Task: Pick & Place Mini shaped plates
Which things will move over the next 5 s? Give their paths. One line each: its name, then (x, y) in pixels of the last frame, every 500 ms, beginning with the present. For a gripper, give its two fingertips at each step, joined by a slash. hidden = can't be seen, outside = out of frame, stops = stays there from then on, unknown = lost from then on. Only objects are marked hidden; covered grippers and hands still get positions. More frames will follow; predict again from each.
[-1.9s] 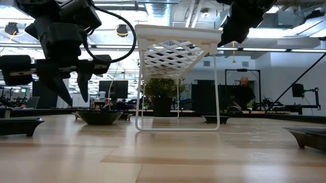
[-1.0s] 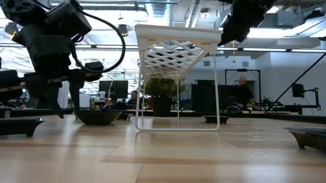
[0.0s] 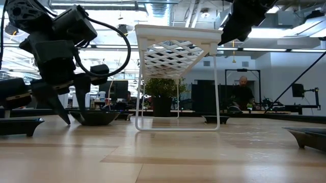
black mini bowl: (96, 118) (95, 106) (95, 95) hidden hidden hidden (161, 21) (166, 29) (168, 41) (169, 47) (169, 48)
robot's left gripper: (89, 141)/(76, 147) (83, 141)/(83, 141) (80, 119)/(79, 119) (98, 87)/(97, 87) (112, 49)/(111, 49) (137, 18)/(138, 18) (163, 36)/(163, 36) (171, 49)/(172, 49) (168, 58)/(168, 58) stops
robot's right gripper: (219, 41)/(218, 42) (221, 43)/(220, 44) (221, 43)/(220, 44) (218, 35)/(217, 37) (218, 16)/(218, 17) (216, 18)/(215, 19) (226, 8)/(225, 9) (232, 12)/(231, 13) (233, 15)/(233, 15) stops

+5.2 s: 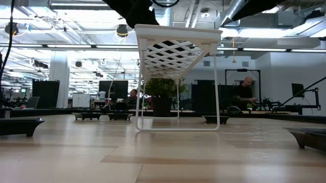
black mini bowl: (169, 48) (168, 55) stops
black footed mini plate: (87, 116) (87, 116) (87, 116) (87, 116) (87, 116) (87, 116) (88, 115) (91, 116) (92, 116) (93, 112) (96, 102)
robot's left gripper: (167, 56)/(168, 58) (162, 47)/(165, 50) (133, 24)/(135, 20) (98, 71)/(103, 67) (74, 113)/(82, 111) (82, 116)/(89, 114) (85, 128)/(91, 127) (83, 131)/(89, 130) (85, 131)/(88, 130) (87, 130)/(88, 130) (92, 119)/(92, 119)

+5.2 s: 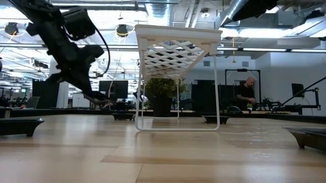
black footed mini plate: (98, 99) (111, 70) (125, 41) (146, 24) (166, 26) (171, 38) (172, 46) (173, 48) stops
robot's left gripper: (91, 109)/(91, 109) (96, 81)/(96, 81) (114, 56)/(114, 55) (137, 43)/(137, 42) (163, 46)/(163, 46) (163, 57)/(164, 57) (162, 65)/(163, 64) (161, 67)/(165, 63) (160, 69)/(167, 60) (150, 67)/(157, 58) (129, 15)/(132, 6)
robot's right gripper: (234, 16)/(234, 17) (234, 16)/(234, 17) (234, 16)/(234, 17) (235, 17)/(234, 17) (240, 20)/(239, 21) (241, 20)/(239, 21) (241, 21)/(240, 21) (241, 21)/(240, 21) (241, 21)/(240, 22) (241, 21)/(239, 22) (233, 49)/(232, 50)

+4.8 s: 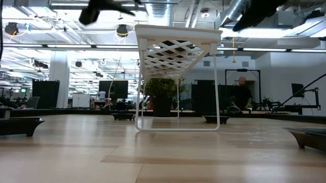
black footed mini plate: (215, 119) (215, 119) (215, 119) (215, 119) (215, 119) (215, 119) (215, 119) (215, 119) (215, 119) (214, 119) (217, 112)
robot's left gripper: (137, 37)/(142, 28) outside outside (102, 6)/(101, 1) (106, 13)/(107, 9) (107, 17)/(107, 13) stops
robot's right gripper: (234, 27)/(233, 29) (222, 68)/(221, 68) (213, 97)/(213, 98) (210, 91)/(209, 92) (211, 96)/(210, 97) (210, 95)/(209, 96) (213, 114)/(211, 116) (213, 118)/(212, 120) (213, 119)/(212, 119) (214, 119)/(214, 119) (215, 109)/(215, 109)

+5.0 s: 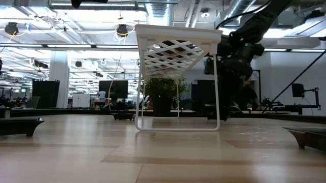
black footed mini plate: (217, 112) (219, 93) (218, 71) (206, 33) (192, 8) (183, 9) (177, 22) (175, 32) (176, 35) (177, 38) (176, 40)
robot's left gripper: (107, 17)/(108, 13) (107, 17)/(108, 13) (107, 17)/(108, 13) (108, 17)/(109, 13) (116, 27)/(118, 23) (117, 23)/(117, 19) (115, 27)/(112, 21) (117, 35)/(114, 28) (117, 34)/(114, 26) (118, 32)/(115, 25) (119, 31)/(116, 24)
robot's right gripper: (215, 109)/(215, 109) (219, 88)/(218, 88) (218, 68)/(218, 68) (210, 33)/(210, 34) (195, 4)/(195, 4) (184, 6)/(183, 6) (175, 27)/(175, 27) (175, 32)/(175, 32) (175, 39)/(175, 39) (179, 38)/(179, 38) (177, 36)/(177, 36)

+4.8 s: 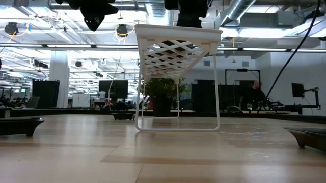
robot's left gripper: (118, 32)/(115, 24) (119, 31)/(116, 24) (119, 31)/(116, 23) (111, 47)/(108, 39) (105, 22)/(100, 11) (111, 9)/outside outside stops
robot's right gripper: (177, 36)/(177, 36) (177, 35)/(177, 37) (177, 29)/(177, 33) outside outside (290, 2)/(287, 8) outside (307, 46)/(299, 55) (299, 72)/(283, 88) outside/(318, 133) outside

